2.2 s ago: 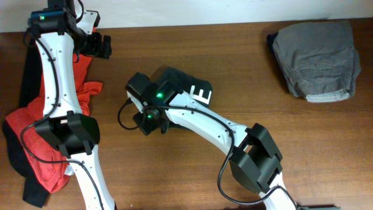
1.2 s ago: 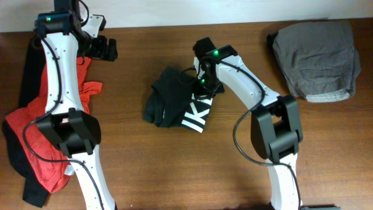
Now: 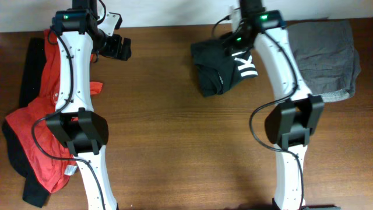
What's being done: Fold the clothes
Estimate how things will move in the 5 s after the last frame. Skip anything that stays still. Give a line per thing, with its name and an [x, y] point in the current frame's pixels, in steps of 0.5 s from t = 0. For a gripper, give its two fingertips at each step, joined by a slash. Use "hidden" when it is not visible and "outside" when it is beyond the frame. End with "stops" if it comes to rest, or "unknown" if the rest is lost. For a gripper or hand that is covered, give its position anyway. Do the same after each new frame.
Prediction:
black shirt with white lettering: [223, 65] [224, 64] [232, 63] [249, 62] [259, 48] [291, 22] [346, 17] [352, 27] [334, 38] [318, 43] [314, 44]
robot's left gripper: [102, 50]/[129, 55] [91, 52]/[118, 55] [92, 53]/[119, 56] [92, 53]/[119, 57] [92, 53]/[119, 57] [92, 53]/[119, 57] [94, 55]/[120, 58] stops
robot's right gripper: [224, 49]/[244, 43] [200, 77]/[218, 71] [199, 72]/[215, 66] [232, 67]/[233, 66] [248, 37]/[249, 36] [286, 16]/[287, 16] [367, 3]/[369, 3] [356, 27]/[358, 27] [317, 31]/[319, 31] [292, 51]/[307, 49] [287, 33]/[311, 31]

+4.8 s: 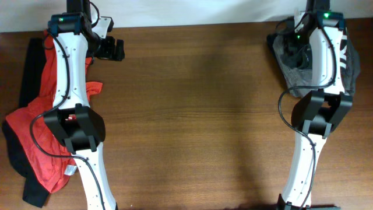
robot's right gripper: [285, 47]/[304, 45] [304, 18]/[330, 16] [312, 34]/[335, 35] [305, 39]/[330, 43] [337, 2]/[370, 6] [297, 5]/[331, 9] [273, 22]/[305, 23] [286, 10]/outside [275, 62]/[314, 48] [256, 120]/[287, 108] [252, 135]/[282, 126]

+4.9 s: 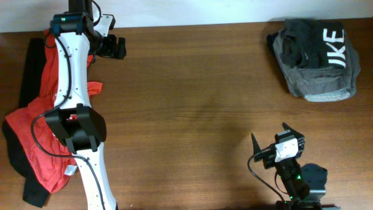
robot's left gripper: [98, 51]/[124, 54] [98, 51]/[124, 54] [98, 51]/[124, 54] [101, 49]/[128, 52] outside [91, 81]/[126, 88] [100, 121]/[132, 126] [99, 132]/[131, 136] [97, 133]/[129, 136] stops

